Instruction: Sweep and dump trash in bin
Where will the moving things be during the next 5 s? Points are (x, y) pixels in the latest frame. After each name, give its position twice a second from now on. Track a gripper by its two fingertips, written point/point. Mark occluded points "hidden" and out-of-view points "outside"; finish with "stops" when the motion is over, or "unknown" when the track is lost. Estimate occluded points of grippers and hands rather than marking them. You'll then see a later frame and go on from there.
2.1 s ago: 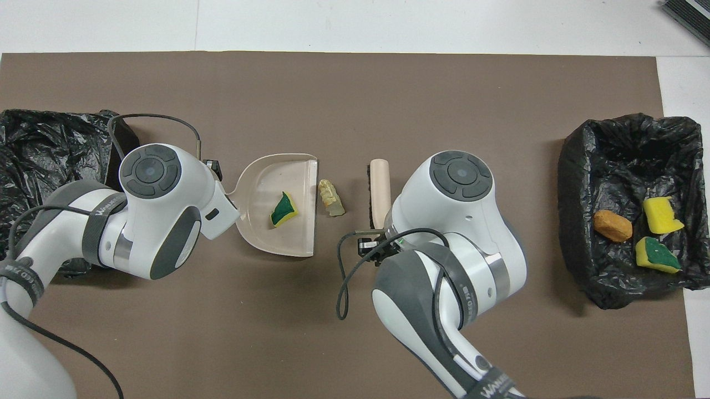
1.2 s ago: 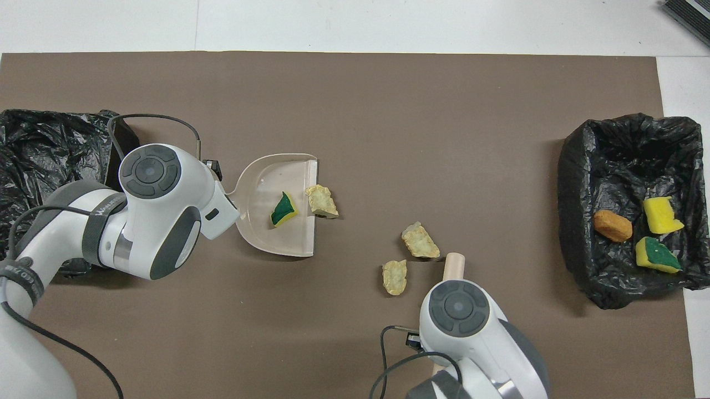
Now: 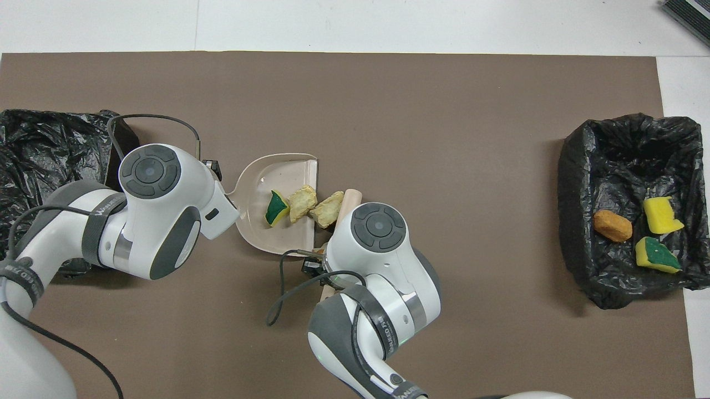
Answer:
beige dustpan: (268, 204) (268, 204) (268, 204) (268, 204) (268, 204) (268, 204) (268, 204) (265, 203) (253, 196) (205, 180) (105, 163)
beige hand brush: (336, 257) (310, 242) (340, 245) (340, 261) (312, 263) (321, 257) (370, 246) (413, 240) (433, 245) (411, 272) (367, 307)
green and yellow sponge piece: (276, 208) (255, 205) (252, 205) (252, 205) (253, 209) (254, 211) (253, 211) (251, 210) (240, 204) (192, 193) (90, 182)
bread piece: (302, 202) (279, 200) (277, 199) (277, 199) (265, 191) (259, 186) (260, 186) (257, 185) (245, 179) (195, 165) (91, 150)
bread piece: (327, 208) (300, 203) (304, 204) (306, 205) (287, 195) (275, 193) (275, 197) (273, 197) (262, 191) (213, 176) (108, 160)
bread piece: (325, 250) hidden (315, 232) (315, 233) (287, 227) (270, 225) (270, 226) (267, 226) (257, 220) (211, 207) (112, 194)
robot's left gripper: (216, 205)/(217, 191) (216, 205)/(217, 191) (216, 205)/(217, 191) (216, 205)/(217, 191) (215, 205)/(216, 191) (215, 205)/(217, 191) (215, 205)/(216, 191) (215, 205)/(216, 191) (198, 200)/(199, 186) (168, 184)/(168, 170) (29, 181)/(25, 165)
robot's right gripper: (337, 285)/(326, 282) (302, 270)/(290, 266) (342, 276)/(330, 273) (351, 291)/(340, 291) (299, 286)/(287, 285) (326, 285)/(314, 285) (392, 278)/(379, 280) (433, 263)/(420, 265) (462, 269)/(449, 272) (435, 298)/(423, 302) (376, 340)/(364, 342)

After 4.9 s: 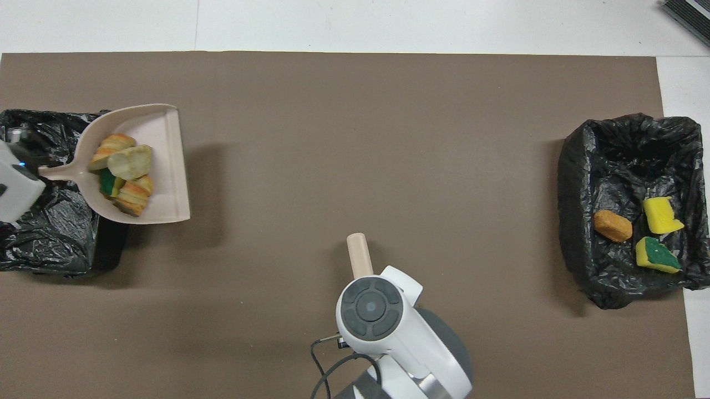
beige dustpan: (124, 165) (20, 155) (0, 169) (0, 177) hidden hidden hidden hidden hidden hidden (14, 170)
beige hand brush: (369, 305) (355, 317) stops
green and yellow sponge piece: (111, 182) (3, 183) hidden hidden hidden (9, 172) stops
bread piece: (111, 151) (5, 147) hidden hidden (42, 178) (42, 185) stops
bread piece: (130, 162) (15, 154) hidden hidden (73, 172) stops
bread piece: (133, 195) (24, 189) (4, 185) (15, 188) (14, 220) (39, 237) stops
robot's left gripper: (55, 180)/(53, 164) outside outside outside outside outside outside outside outside outside outside
robot's right gripper: (385, 334)/(373, 337) (361, 346)/(349, 347) (370, 340)/(342, 340) (406, 297)/(360, 295) (477, 234)/(427, 237) (583, 190)/(530, 196) (653, 184)/(593, 195) (681, 194)/(618, 199) stops

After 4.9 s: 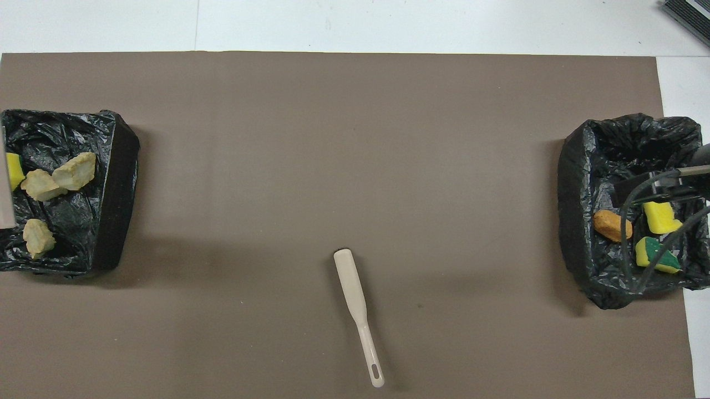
beige dustpan: (0, 175) (76, 149) (181, 138) (274, 155) (322, 167) (337, 168) (341, 163) stops
robot's left gripper: outside outside (139, 184)/(125, 173) (270, 198)/(256, 194) (316, 203)/(302, 202) (348, 195)/(335, 195) (342, 178)/(305, 178) (230, 162)/(177, 158) (92, 178)/(23, 169) (51, 177)/outside (50, 177)/outside

